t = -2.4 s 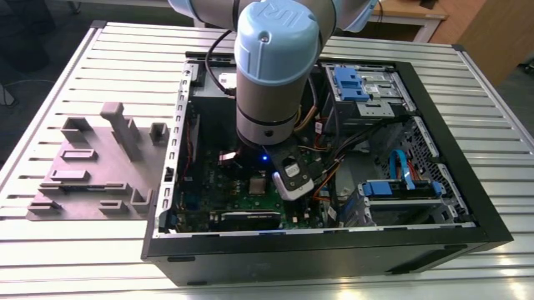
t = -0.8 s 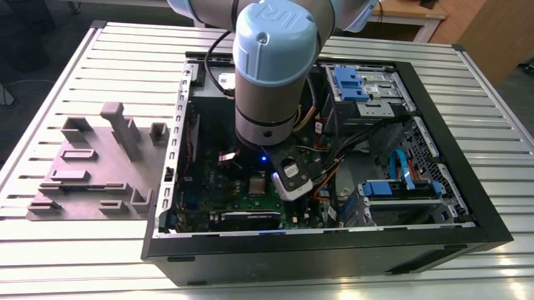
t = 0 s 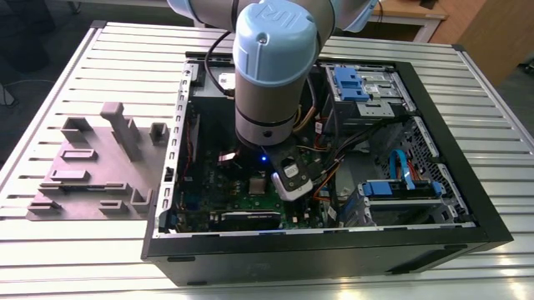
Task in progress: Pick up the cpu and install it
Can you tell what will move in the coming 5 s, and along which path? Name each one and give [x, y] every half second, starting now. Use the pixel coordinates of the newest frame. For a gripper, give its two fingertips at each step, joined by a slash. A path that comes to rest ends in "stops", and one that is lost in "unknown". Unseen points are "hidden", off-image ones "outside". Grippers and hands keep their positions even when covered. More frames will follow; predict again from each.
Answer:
gripper: [268, 190]/[253, 191] [270, 190]/[251, 191] [270, 188]/[251, 189] [271, 185]/[251, 185] [271, 182]/[251, 182] [271, 180]/[251, 181] [271, 180]/[251, 181] [271, 180]/[251, 181] [266, 181]/[256, 181] [261, 181]/[261, 181] [261, 181]/[261, 181]

